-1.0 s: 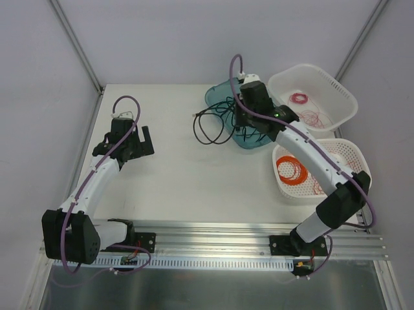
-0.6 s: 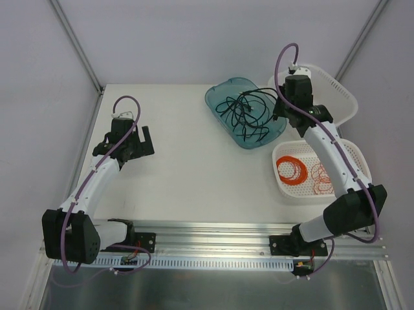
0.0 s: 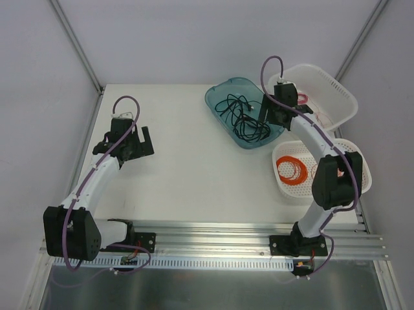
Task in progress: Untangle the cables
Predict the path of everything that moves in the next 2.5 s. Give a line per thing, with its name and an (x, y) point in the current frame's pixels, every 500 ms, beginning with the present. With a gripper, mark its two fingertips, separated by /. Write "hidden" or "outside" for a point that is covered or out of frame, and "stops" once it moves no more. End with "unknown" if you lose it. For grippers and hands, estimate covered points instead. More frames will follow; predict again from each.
robot's left gripper: (128, 155)/(151, 150) (130, 154)/(152, 149) (123, 149)/(146, 144) (100, 160)/(126, 157) (94, 170)/(120, 165) (94, 172)/(121, 167)
robot's right gripper: (263, 118)/(280, 121) (287, 110)/(312, 115) (338, 145)/(370, 156) (345, 183)/(377, 194) (343, 188)/(374, 199) (341, 187)/(372, 198)

